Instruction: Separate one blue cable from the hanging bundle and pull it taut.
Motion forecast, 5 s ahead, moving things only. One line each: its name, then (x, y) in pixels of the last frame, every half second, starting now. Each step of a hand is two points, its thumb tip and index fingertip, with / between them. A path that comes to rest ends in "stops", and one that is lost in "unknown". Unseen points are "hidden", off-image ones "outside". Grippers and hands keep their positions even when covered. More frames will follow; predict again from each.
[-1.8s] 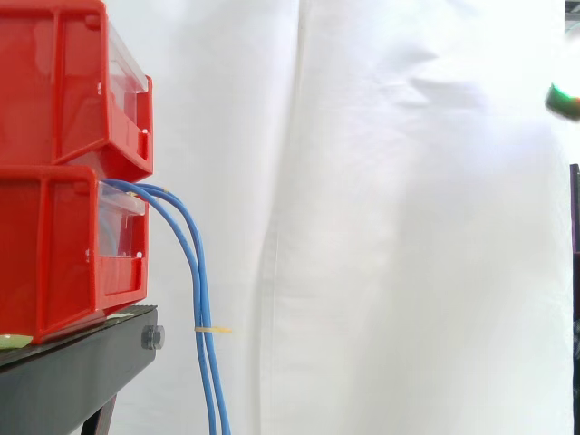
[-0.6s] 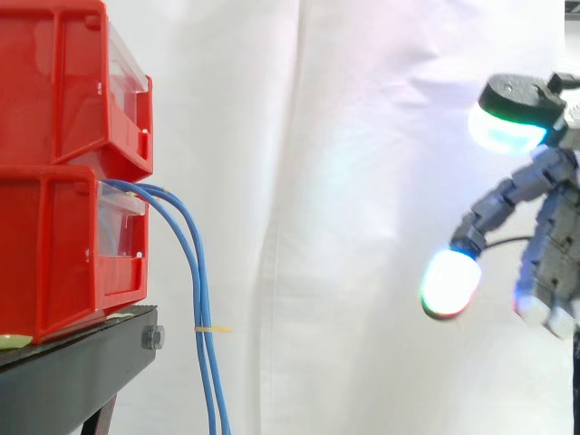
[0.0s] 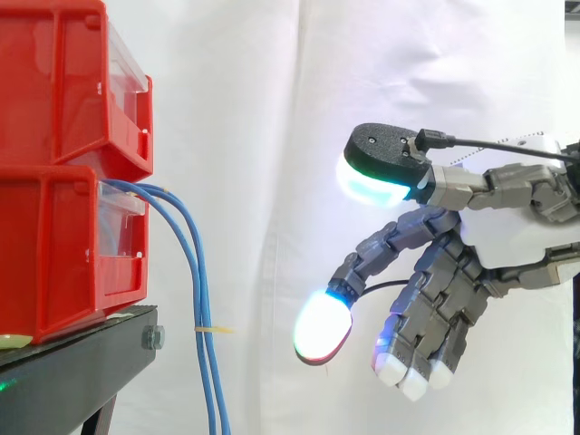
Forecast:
blue cable: (200, 268) (200, 268) (200, 268) (205, 270) (211, 272) (220, 274) (223, 273) (230, 270) (255, 256) (275, 246) (275, 244)
blue cable with yellow tie: (196, 275) (196, 275) (196, 275) (199, 275) (203, 276) (210, 276) (214, 276) (222, 273) (249, 258) (269, 245) (270, 244)
blue cable: (203, 275) (203, 275) (203, 275) (209, 275) (216, 275) (224, 275) (227, 274) (234, 270) (258, 255) (277, 244) (277, 244)
five-fingered robot hand: (343, 177)/(310, 352) (287, 204)/(237, 393) (237, 198)/(179, 433) (245, 191)/(199, 433) (259, 195)/(223, 433) (288, 222)/(255, 433) (275, 164)/(240, 432) (264, 113)/(225, 401) (252, 104)/(227, 337) (247, 139)/(236, 302) (254, 209)/(238, 302)

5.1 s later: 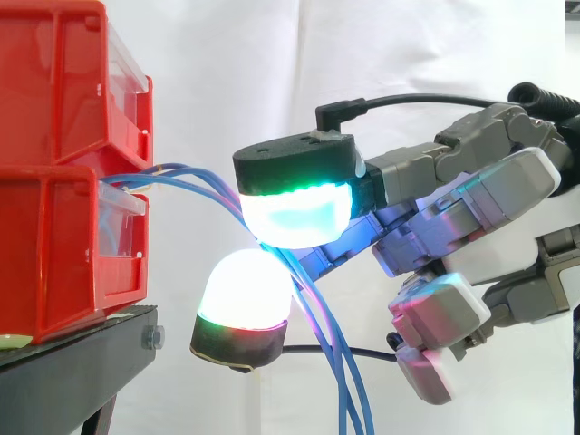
blue cable: (275, 244) (283, 239) (291, 234) (298, 228) (316, 227) (333, 225) (348, 217) (350, 187) (352, 175) (350, 182) (348, 186)
blue cable with yellow tie: (270, 244) (278, 238) (286, 232) (294, 227) (304, 222) (314, 218) (325, 207) (334, 171) (334, 158) (334, 165) (331, 171)
blue cable: (277, 244) (284, 237) (291, 230) (298, 224) (309, 221) (319, 217) (328, 207) (331, 173) (330, 162) (329, 168) (326, 173)
five-fingered robot hand: (256, 223)/(238, 302) (256, 191)/(245, 287) (256, 158)/(252, 272) (256, 126)/(258, 256) (273, 151)/(277, 255) (291, 176)/(296, 253) (302, 186)/(310, 241) (294, 146)/(302, 198) (298, 138)/(298, 185) (306, 153)/(300, 191) (298, 139)/(303, 201)

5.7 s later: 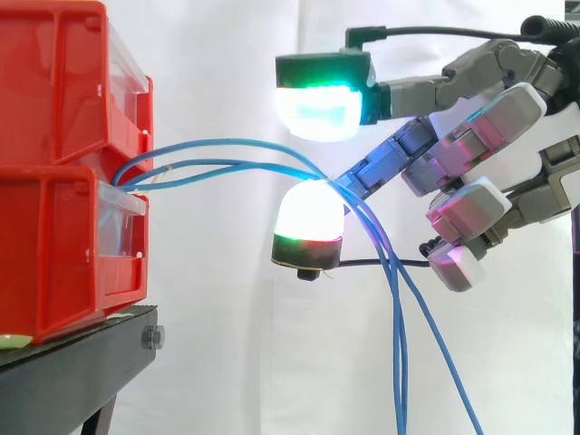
five-fingered robot hand: (287, 120)/(307, 216) (292, 132)/(307, 216) (308, 179)/(304, 218) (292, 127)/(304, 218) (306, 168)/(304, 217) (311, 172)/(304, 217) (301, 160)/(304, 217) (302, 144)/(304, 217) (298, 154)/(302, 214) (313, 177)/(302, 215) (305, 157)/(305, 215)

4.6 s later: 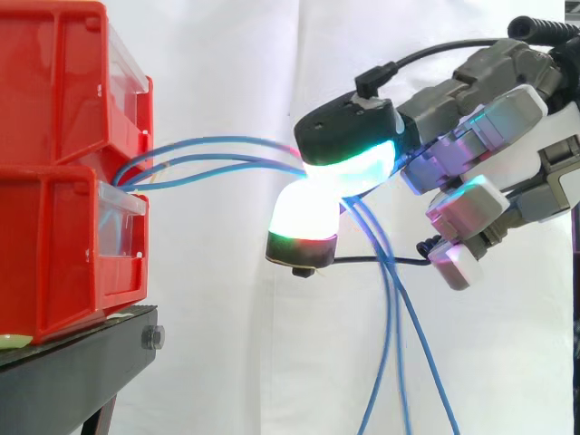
blue cable with yellow tie: (324, 177) (325, 177) (328, 179) (328, 179) (323, 177) (329, 183) (336, 188) (329, 181) (328, 179) (330, 181) (332, 184)
five-fingered robot hand: (317, 182)/(302, 215) (301, 152)/(305, 214) (299, 156)/(304, 214) (298, 153)/(303, 214) (293, 140)/(301, 212) (298, 134)/(304, 215) (296, 107)/(307, 217) (299, 145)/(308, 217) (326, 188)/(310, 215) (318, 179)/(311, 217) (309, 170)/(312, 219)

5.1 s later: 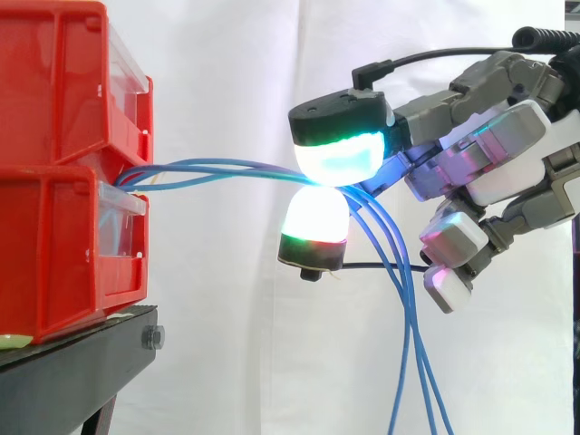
blue cable: (342, 197) (341, 197) (346, 204) (348, 210) (339, 212) (339, 209) (342, 206) (343, 204) (342, 205) (333, 198) (326, 193)
blue cable with yellow tie: (333, 185) (331, 180) (331, 192) (294, 222) (157, 299) (206, 281) (191, 283) (185, 284) (191, 282) (184, 283) (189, 283)
blue cable: (324, 185) (322, 184) (324, 194) (301, 217) (207, 280) (223, 280) (221, 280) (216, 279) stops
five-fingered robot hand: (307, 168)/(313, 219) (292, 94)/(315, 219) (310, 147)/(320, 230) (320, 178)/(327, 241) (302, 133)/(335, 253) (298, 123)/(333, 251) (316, 185)/(332, 248) (302, 148)/(331, 246) (309, 179)/(333, 247) (319, 202)/(333, 247) (303, 149)/(333, 246)

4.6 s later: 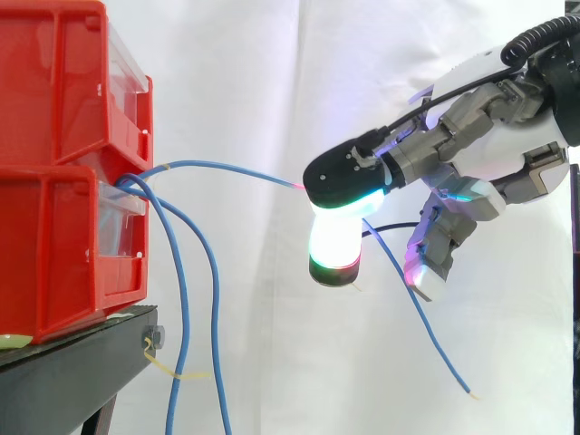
blue cable: (331, 197) (324, 192) (319, 185) (320, 170) (319, 167) (317, 170) (304, 169) (280, 121) (284, 110) (303, 127) (331, 170)
five-fingered robot hand: (321, 205)/(333, 247) (298, 135)/(333, 246) (312, 177)/(335, 232) (319, 184)/(332, 222) (328, 198)/(330, 222) (328, 206)/(331, 223) (337, 209)/(333, 219) (320, 158)/(311, 157) (317, 142)/(304, 128) (324, 162)/(314, 151) (360, 210)/(349, 206)

